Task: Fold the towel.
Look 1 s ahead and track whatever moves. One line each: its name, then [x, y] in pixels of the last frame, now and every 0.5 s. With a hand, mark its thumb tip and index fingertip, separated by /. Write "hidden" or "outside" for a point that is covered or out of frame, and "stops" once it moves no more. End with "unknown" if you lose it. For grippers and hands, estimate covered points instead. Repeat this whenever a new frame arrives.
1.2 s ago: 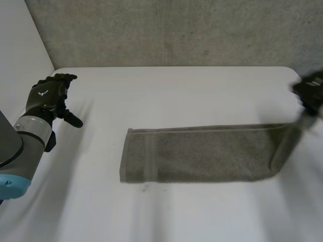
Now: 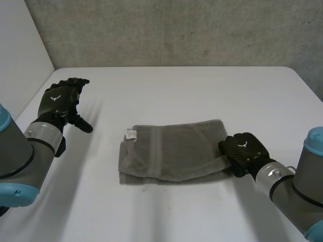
gray towel: [173, 153] [166, 153] [158, 156]
left robot hand: [91, 130]/[89, 82] [107, 121]/[106, 69] [124, 118]/[123, 67]
right robot hand: [228, 169]/[221, 151] [208, 139]/[193, 111] [179, 144]/[158, 96]

